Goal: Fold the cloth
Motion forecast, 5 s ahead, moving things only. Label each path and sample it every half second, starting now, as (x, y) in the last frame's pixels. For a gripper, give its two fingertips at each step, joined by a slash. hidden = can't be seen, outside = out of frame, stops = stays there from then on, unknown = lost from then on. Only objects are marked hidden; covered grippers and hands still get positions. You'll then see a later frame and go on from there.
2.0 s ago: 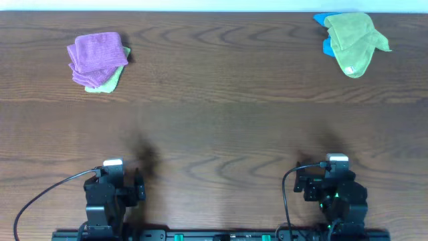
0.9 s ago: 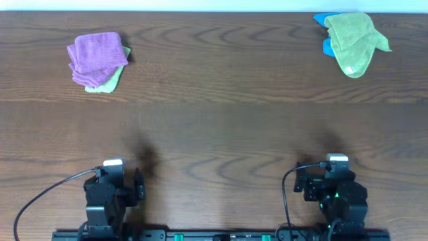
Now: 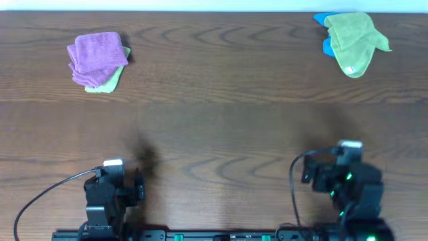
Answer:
light green cloth: (354, 42) (354, 42) (354, 42) (354, 42) (354, 42) (354, 42) (354, 42) (354, 42) (355, 42) (345, 48) (292, 70)
robot's right gripper: (309, 151)/(345, 156) (350, 77)/(388, 90) (358, 42)/(391, 55) (355, 39)/(387, 50) (349, 26)/(378, 38) (337, 34)/(357, 47) (340, 36)/(353, 44) (342, 38)/(355, 46) (347, 42)/(347, 42) (352, 26)/(352, 26) (299, 49)/(299, 49)

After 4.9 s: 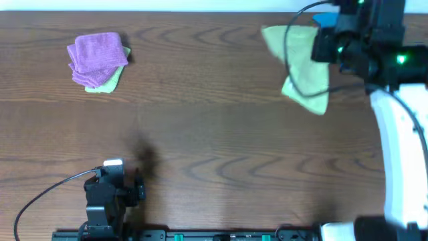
light green cloth: (304, 64) (241, 94) (202, 128) (198, 127) (207, 111) (218, 94) (229, 77) stops
robot's right gripper: (312, 42)/(312, 42) (240, 81)/(240, 81) (201, 115)/(201, 115) (195, 113)/(195, 113) (230, 49)/(236, 47) (238, 56)/(271, 49) (205, 87)/(232, 76) (206, 102)/(230, 92) (210, 110)/(230, 103) (213, 109)/(231, 101) (214, 108)/(230, 102)

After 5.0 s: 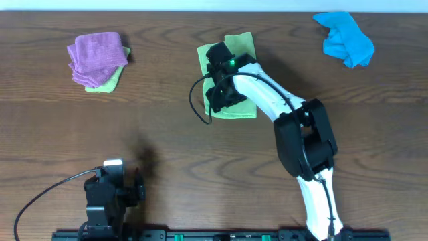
robot's left gripper: (104, 172)/(137, 170) (104, 172)/(137, 170) (108, 168)/(141, 167) (120, 157)/(151, 155) (143, 134)/(168, 131) (169, 109)/(185, 99) (191, 116)/(204, 104) (200, 119)/(213, 108) (207, 110)/(221, 99) (217, 108)/(219, 107) (193, 86)/(193, 86)
robot's right gripper: (214, 108)/(230, 102) (216, 108)/(228, 104) (223, 106)/(223, 106) (223, 93)/(223, 93) (233, 81)/(233, 81) (253, 72)/(253, 72) (254, 73)/(254, 73) (254, 73)/(254, 73) (252, 75)/(252, 75) (252, 75)/(252, 75) (263, 74)/(263, 74)

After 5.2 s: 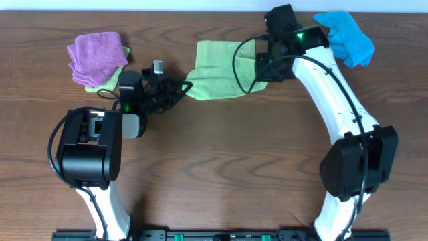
light green cloth: (227, 70) (229, 76) (230, 78) (233, 54) (224, 36) (221, 33) (227, 49) (237, 80) (237, 84) stops
robot's left gripper: (192, 85)/(192, 84) (195, 89)/(195, 88) (196, 89)/(196, 89) (190, 51)/(190, 51) (179, 17)/(179, 16) (178, 17)/(179, 17) (180, 20)/(180, 20) (175, 58)/(175, 58) (187, 91)/(191, 88) (201, 115)/(211, 113) (210, 121)/(223, 121)
robot's right gripper: (266, 76)/(266, 76) (277, 93)/(277, 93) (278, 101)/(278, 101) (269, 38)/(269, 38) (272, 21)/(272, 21) (280, 16)/(280, 16) (279, 34)/(279, 34) (282, 69)/(282, 69) (281, 80)/(281, 80) stops

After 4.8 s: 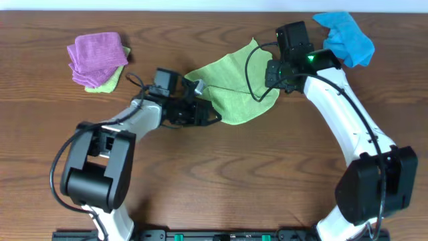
light green cloth: (237, 84) (237, 84) (236, 83) (236, 83) (236, 83) (234, 84) (233, 94) (230, 105) (229, 94) (229, 86) (228, 82)
robot's left gripper: (209, 119)/(222, 118) (209, 121)/(222, 120) (220, 116)/(232, 114) (224, 116)/(234, 114) (229, 117)/(229, 117) (206, 112)/(206, 111) (204, 130)/(205, 129) (202, 139)/(203, 139) (195, 114)/(196, 114) (189, 88)/(190, 88) (193, 85)/(193, 85)
robot's right gripper: (278, 78)/(278, 78) (277, 78)/(277, 78) (276, 78)/(276, 78) (276, 78)/(276, 78) (275, 78)/(275, 78) (279, 86)/(279, 86) (278, 112)/(278, 112) (270, 130)/(270, 130) (271, 105)/(271, 105) (273, 81)/(273, 81) (269, 73)/(269, 73)

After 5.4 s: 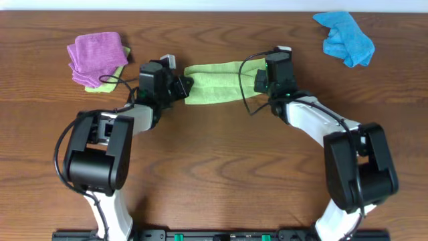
robot's left gripper: (192, 80)/(193, 80) (190, 77)/(190, 77) (190, 80)/(190, 80) (191, 80)/(191, 80) (188, 81)/(199, 79) (173, 71)/(185, 69) (178, 68)/(192, 64) (181, 75)/(194, 71) (189, 73)/(199, 70) (197, 82)/(203, 81) (195, 84)/(198, 84)
robot's right gripper: (267, 72)/(267, 72) (268, 72)/(268, 72) (267, 70)/(267, 70) (268, 67)/(268, 67) (263, 63)/(278, 65) (267, 52)/(285, 54) (275, 56)/(290, 59) (276, 64)/(290, 66) (279, 74)/(295, 77) (275, 76)/(292, 85) (267, 81)/(282, 92)

